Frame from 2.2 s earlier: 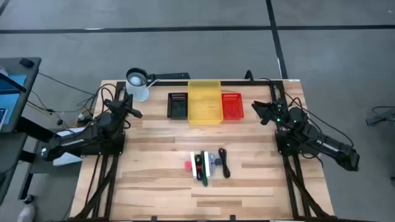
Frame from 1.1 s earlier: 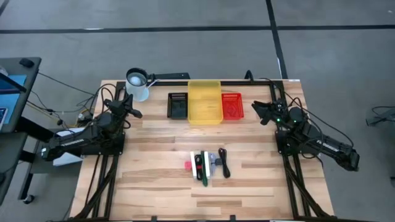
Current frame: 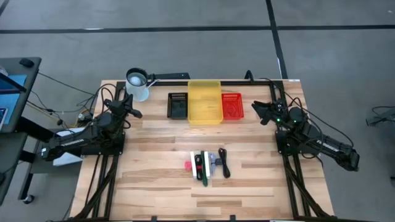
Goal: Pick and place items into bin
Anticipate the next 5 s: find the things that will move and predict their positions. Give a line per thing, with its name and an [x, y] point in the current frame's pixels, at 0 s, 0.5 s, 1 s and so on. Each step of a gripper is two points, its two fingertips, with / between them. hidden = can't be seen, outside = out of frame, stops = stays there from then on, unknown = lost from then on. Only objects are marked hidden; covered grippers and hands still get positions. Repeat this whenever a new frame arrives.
robot's right gripper: [251, 104]/[253, 102] [251, 104]/[253, 102] [251, 104]/[253, 102] [251, 104]/[253, 102] [251, 104]/[253, 102] [251, 104]/[253, 102] [252, 104]/[254, 101] [258, 96]/[260, 93] [275, 95]/[273, 90] [259, 112]/[256, 104] [229, 119]/[230, 110]

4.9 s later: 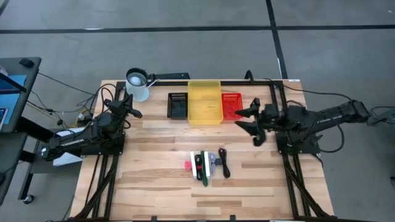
robot's right gripper: [234, 121]/[233, 112] [223, 120]/[226, 114] [227, 127]/[232, 125] [227, 132]/[231, 130] [247, 109]/[253, 107] [257, 125]/[265, 124] [238, 137]/[246, 135] [218, 147]/[225, 145] [207, 152]/[214, 149] stops

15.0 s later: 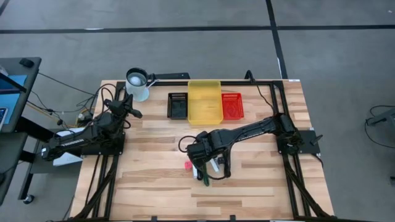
small white box: [212, 160] [215, 156] [222, 144] [228, 120] [233, 104] [234, 93] [234, 91] [233, 94] [232, 98] stops
robot's right gripper: [207, 155]/[209, 153] [210, 149]/[212, 148] [216, 137]/[219, 135] [224, 114]/[226, 112] [229, 91]/[232, 90] [232, 82]/[234, 81] [232, 81]/[234, 80] [229, 86]/[232, 85] [230, 90]/[232, 89] [231, 94]/[233, 93] [229, 96]/[232, 95]

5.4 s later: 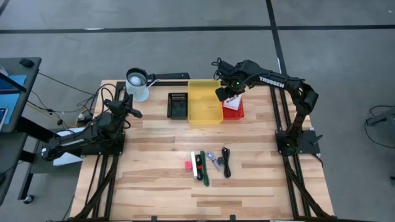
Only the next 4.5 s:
robot's right gripper: [230, 96]/[233, 95] [230, 97]/[233, 95] [226, 105]/[229, 103] [214, 122]/[217, 119] [199, 134]/[206, 130] [198, 141]/[205, 138] [196, 152]/[204, 148] [186, 160]/[194, 156] [189, 160]/[197, 155] [190, 159]/[198, 154]

